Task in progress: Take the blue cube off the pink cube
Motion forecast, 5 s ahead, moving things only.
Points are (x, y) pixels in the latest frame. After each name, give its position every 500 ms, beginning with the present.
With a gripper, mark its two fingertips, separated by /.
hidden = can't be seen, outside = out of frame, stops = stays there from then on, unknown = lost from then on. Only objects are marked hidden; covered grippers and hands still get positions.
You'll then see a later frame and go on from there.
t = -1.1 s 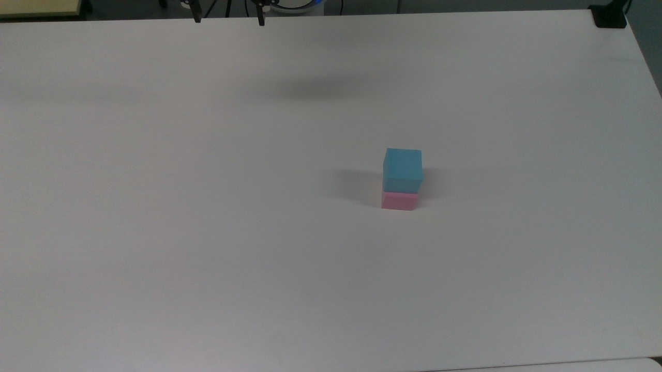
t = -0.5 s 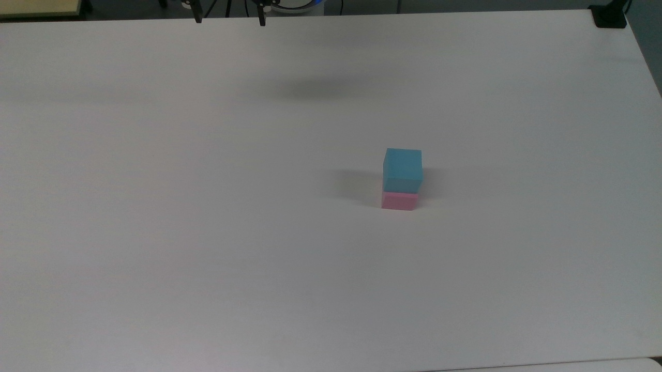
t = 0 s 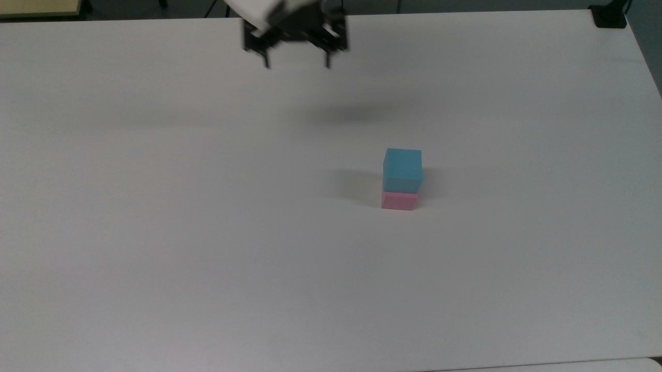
blue cube: (402, 170) (402, 170) (405, 171) (405, 172) (411, 173) (417, 174) (417, 174) (409, 173) stops
black two-finger gripper: (268, 67)/(328, 67) (339, 128)/(395, 129) (371, 165)/(423, 164) (381, 173)/(425, 169) (391, 179)/(412, 170) (381, 178)/(415, 171) (369, 172)/(421, 172) (370, 168)/(424, 171) (374, 167)/(426, 168) (378, 168)/(428, 164) (379, 164)/(433, 166)

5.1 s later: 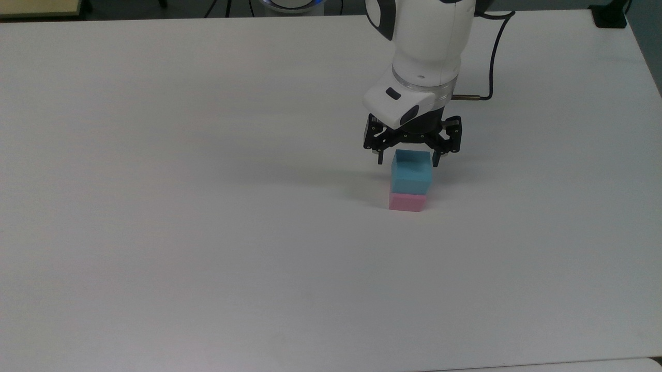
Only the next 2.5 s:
blue cube: (412, 172) (412, 172) (415, 170) (349, 120) (259, 105) (235, 101)
black two-finger gripper: (380, 163)/(434, 166) (383, 167)/(435, 169) (395, 168)/(435, 168) (331, 119)/(367, 117) (241, 102)/(275, 102) (202, 94)/(248, 98)

